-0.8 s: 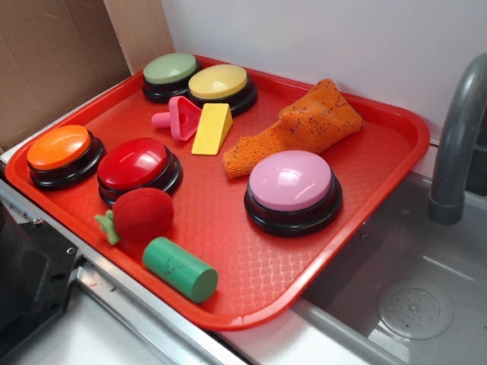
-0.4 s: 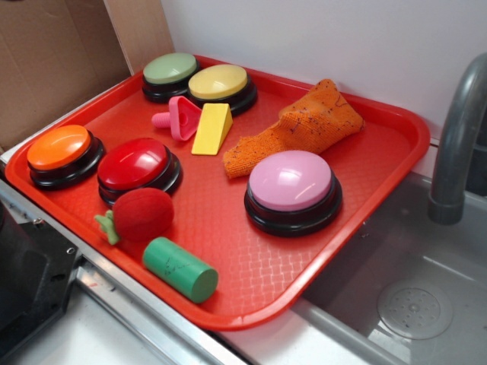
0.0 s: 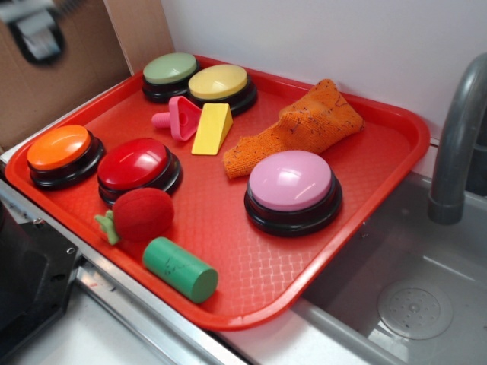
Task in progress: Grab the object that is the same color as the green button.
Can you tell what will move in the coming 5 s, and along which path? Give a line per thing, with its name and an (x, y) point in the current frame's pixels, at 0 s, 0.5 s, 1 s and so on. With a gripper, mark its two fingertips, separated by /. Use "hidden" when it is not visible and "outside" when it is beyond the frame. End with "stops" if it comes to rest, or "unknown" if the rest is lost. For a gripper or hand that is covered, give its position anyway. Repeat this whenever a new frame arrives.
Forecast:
green cylinder block: (180, 270) (180, 270) (180, 270) (181, 269) (182, 266) (182, 264) (188, 259) (195, 252) (201, 241) (187, 188) (155, 78)
robot's right gripper: (48, 30)/(65, 56) (164, 137)/(138, 179) (196, 208)/(144, 254) (214, 247)/(160, 292) (220, 253)/(171, 298) (219, 241)/(175, 286) (217, 231)/(178, 276) (213, 238)/(184, 271) (218, 234)/(192, 269) (193, 177)/(180, 214) (138, 77)/(157, 99)

